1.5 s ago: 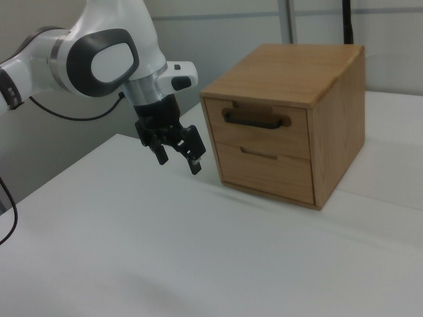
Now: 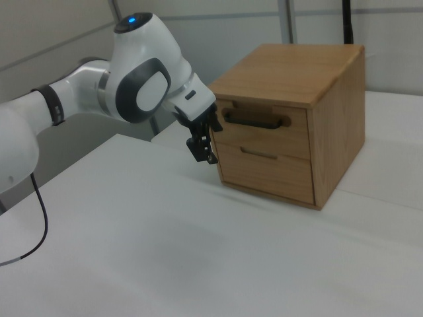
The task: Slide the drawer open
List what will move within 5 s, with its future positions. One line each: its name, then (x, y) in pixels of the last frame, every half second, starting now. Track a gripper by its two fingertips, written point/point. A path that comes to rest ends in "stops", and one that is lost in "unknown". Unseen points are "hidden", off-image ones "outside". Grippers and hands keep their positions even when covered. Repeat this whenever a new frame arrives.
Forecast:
wooden drawer with black handle: (259, 125) (259, 125) (259, 125) (259, 126) (258, 127) (256, 129) (251, 136) (247, 142) (241, 149) (237, 155) (233, 159)
gripper: (218, 163)/(223, 133) (230, 151)/(239, 120) (244, 143)/(249, 115) (249, 145)/(253, 122) (250, 134)/(251, 124) (248, 134)/(249, 129) (241, 141)/(242, 136) (228, 155)/(229, 150) (213, 168)/(215, 163) (202, 179)/(204, 174) (196, 186)/(198, 181)

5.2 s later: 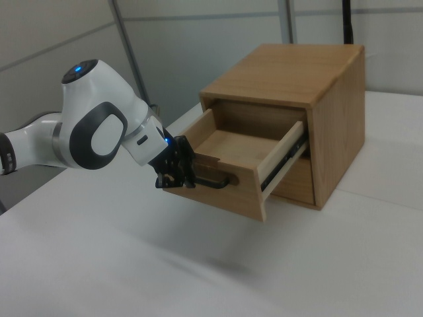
gripper: (195, 187)/(197, 182) (188, 189)/(193, 169) (181, 199)/(180, 170) (177, 199)/(157, 183) (170, 201)/(140, 195) (171, 204)/(140, 199) (172, 200)/(141, 195) (176, 186)/(145, 182) (177, 184)/(146, 180) (178, 179)/(147, 175) (178, 179)/(147, 175)

